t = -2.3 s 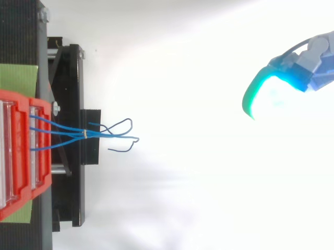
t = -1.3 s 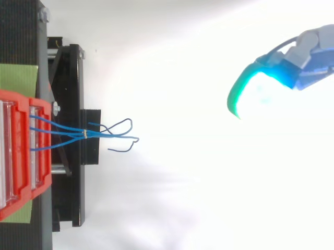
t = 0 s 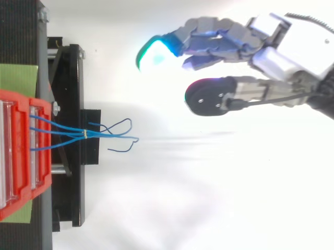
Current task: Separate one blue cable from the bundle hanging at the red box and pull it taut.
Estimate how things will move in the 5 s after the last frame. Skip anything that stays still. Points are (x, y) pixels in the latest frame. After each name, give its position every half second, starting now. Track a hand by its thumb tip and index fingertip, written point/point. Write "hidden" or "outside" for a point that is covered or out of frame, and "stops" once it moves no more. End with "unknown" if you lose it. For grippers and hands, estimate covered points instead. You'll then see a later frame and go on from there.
blue cable: (90, 132) (90, 132) (90, 133) (91, 135) (92, 138) (94, 143) (98, 146) (104, 152) (109, 153) stops
blue cable: (94, 136) (94, 136) (94, 136) (95, 137) (96, 141) (98, 145) (102, 149) (113, 157) (110, 152) stops
blue cable: (81, 138) (81, 138) (81, 138) (82, 139) (85, 142) (88, 146) (91, 149) (98, 155) (101, 156) stops
five-fingered robot hand: (186, 95)/(146, 72) (130, 119)/(104, 101) (111, 151)/(90, 129) (103, 170)/(87, 147) (95, 171)/(85, 156) (90, 169)/(83, 160) (85, 176)/(81, 165) (91, 181)/(92, 170) (101, 185)/(100, 171) (98, 185)/(105, 173) (103, 188)/(107, 173)

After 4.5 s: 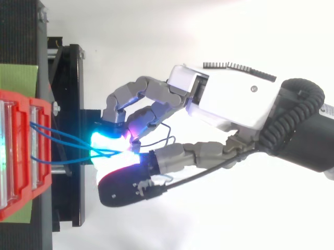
blue cable: (110, 152) (110, 152) (108, 149) (110, 152) (81, 179) (83, 181) (78, 180) (84, 175) (89, 169) (94, 166) (95, 168)
blue cable: (102, 155) (102, 156) (101, 156) (103, 158) (101, 159) (103, 162) (89, 179) stops
five-fingered robot hand: (98, 185)/(105, 173) (103, 188)/(107, 173) (97, 177)/(108, 173) (101, 184)/(109, 174) (93, 162)/(110, 173) (96, 173)/(111, 174) (105, 190)/(111, 174) (102, 181)/(112, 174) (99, 172)/(112, 173) (97, 165)/(113, 173) (99, 166)/(114, 174)

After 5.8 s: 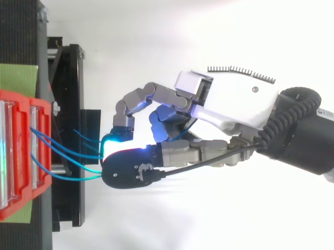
blue cable: (116, 157) (118, 159) (118, 168) stops
five-fingered robot hand: (102, 167)/(116, 175) (111, 166)/(124, 176) (116, 176)/(125, 183) stops

